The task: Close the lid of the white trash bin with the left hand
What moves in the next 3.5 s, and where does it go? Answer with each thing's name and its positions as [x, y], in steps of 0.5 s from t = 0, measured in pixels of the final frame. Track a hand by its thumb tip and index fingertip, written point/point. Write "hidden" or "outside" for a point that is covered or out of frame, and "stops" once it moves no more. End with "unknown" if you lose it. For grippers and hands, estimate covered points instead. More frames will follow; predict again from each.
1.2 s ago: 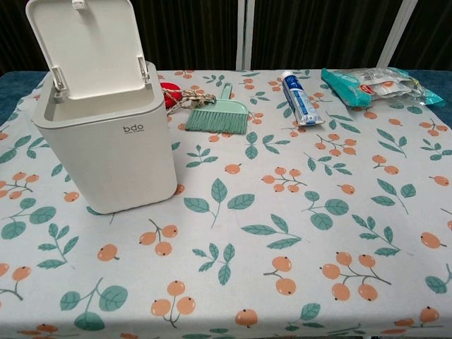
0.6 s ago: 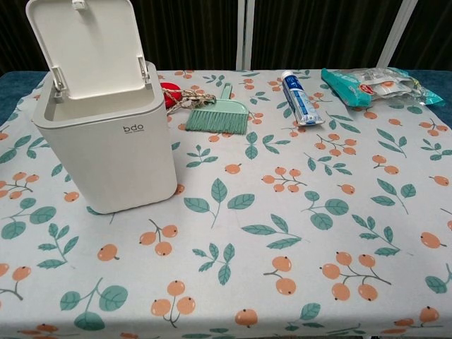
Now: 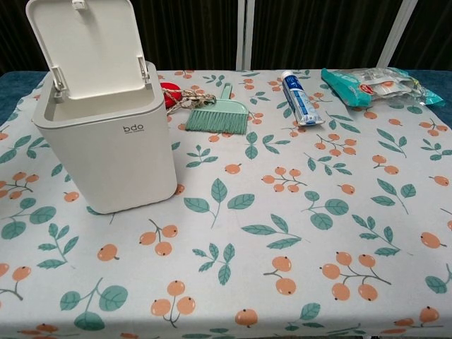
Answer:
white trash bin lid: [90, 47] [90, 47] [88, 48] [88, 54] [94, 78] [100, 88] [107, 93] [101, 93]
left robot hand: outside outside outside [35, 47]/[90, 30] [45, 45]/[104, 42] [56, 62]/[115, 56] [66, 84]/[124, 71] [55, 58]/[113, 45]

